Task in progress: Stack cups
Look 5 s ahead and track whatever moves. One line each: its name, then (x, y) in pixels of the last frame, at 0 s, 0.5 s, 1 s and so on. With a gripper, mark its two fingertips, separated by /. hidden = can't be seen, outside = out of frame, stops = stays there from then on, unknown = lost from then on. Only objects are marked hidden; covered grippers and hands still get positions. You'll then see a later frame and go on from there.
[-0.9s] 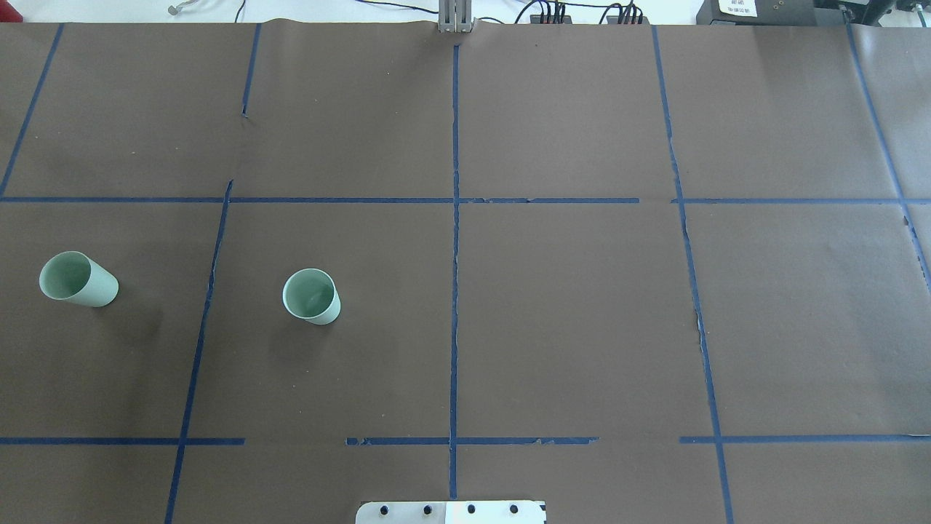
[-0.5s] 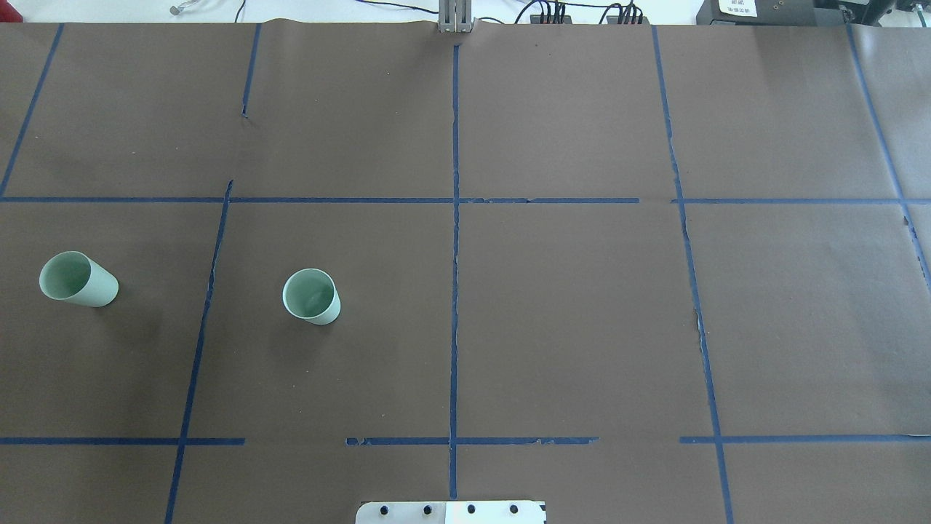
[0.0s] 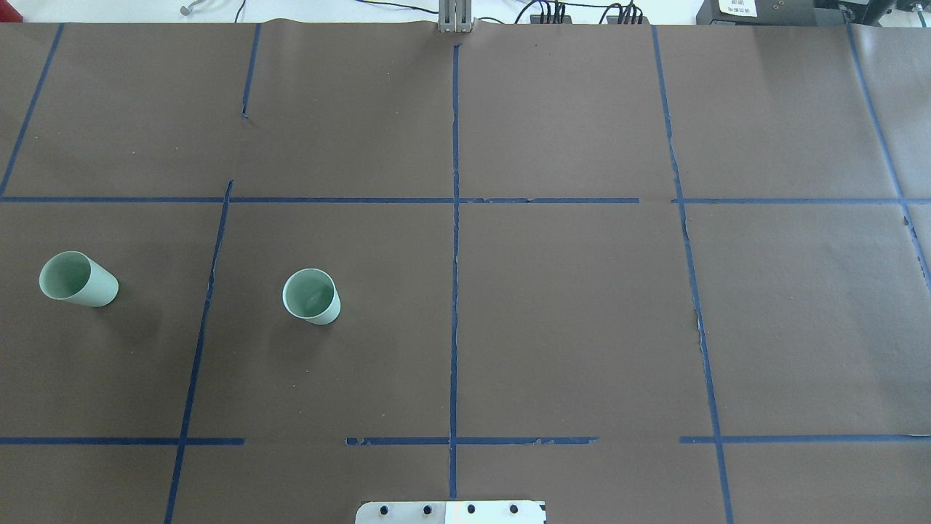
pale green cup: (79, 279) (79, 279) (79, 279) (79, 279) (79, 279) (78, 280) (77, 281) (113, 272) (156, 261) (198, 250) (270, 270)
black robot gripper: outside outside (23, 256)/(0, 265) (53, 265)/(1, 274) (74, 273)/(13, 281) (68, 278)/(29, 284) (62, 282)/(45, 286) (95, 275)/(83, 280) (137, 266)/(126, 271) (178, 257)/(168, 263) (251, 275)/(241, 281)

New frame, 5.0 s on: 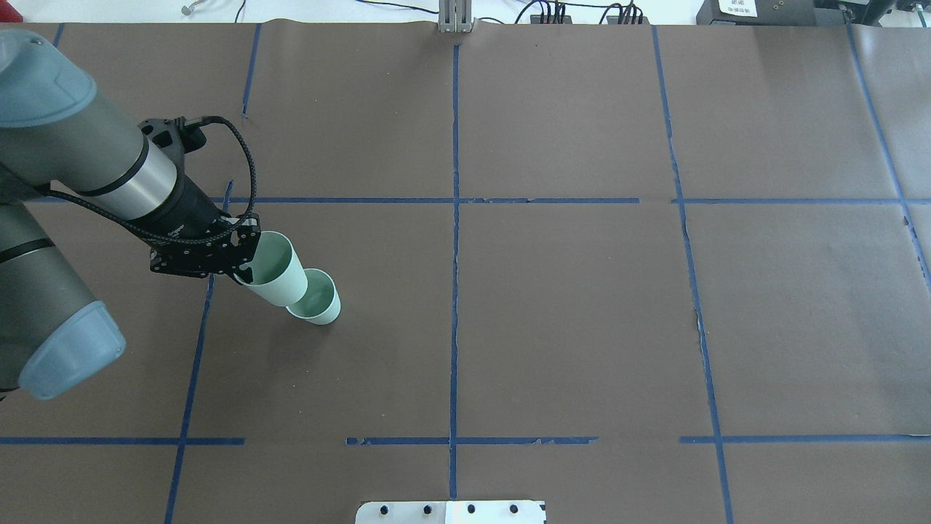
pale green cup: (269, 269) (285, 273) (290, 272) (293, 270) (300, 279) (307, 291) stops
black robot gripper: (250, 275)/(240, 281) (266, 278)/(256, 284) (270, 276)/(260, 283) (273, 274)/(263, 281) (281, 270)/(256, 281) (292, 266)/(248, 281) (277, 234)/(212, 251) (183, 190)/(117, 191) outside outside outside

